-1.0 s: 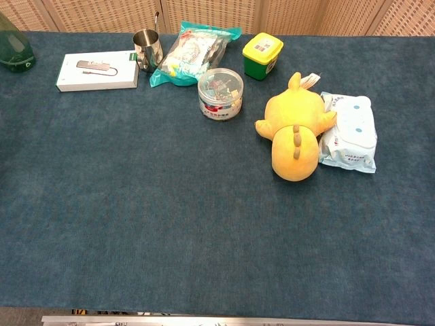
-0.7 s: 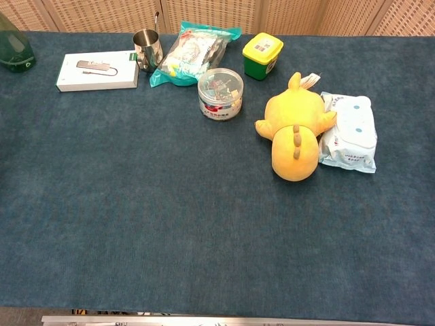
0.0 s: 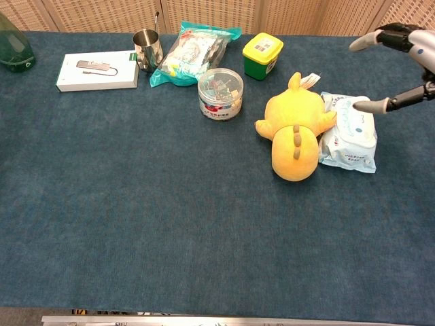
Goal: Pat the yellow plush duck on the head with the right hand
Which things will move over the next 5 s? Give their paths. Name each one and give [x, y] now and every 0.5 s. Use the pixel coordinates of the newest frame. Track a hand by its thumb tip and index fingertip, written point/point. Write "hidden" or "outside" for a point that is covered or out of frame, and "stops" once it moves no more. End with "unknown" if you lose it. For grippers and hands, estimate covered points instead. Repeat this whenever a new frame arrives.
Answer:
right robot hand: [354, 105]/[350, 48] [302, 78]/[294, 52] [266, 88]/[262, 59] [256, 103]/[254, 72] [264, 96]/[264, 64] [258, 100]/[253, 62] [259, 113]/[256, 76] [264, 103]/[264, 67] [261, 102]/[259, 64] [262, 107]/[262, 70] [281, 91]/[283, 48]

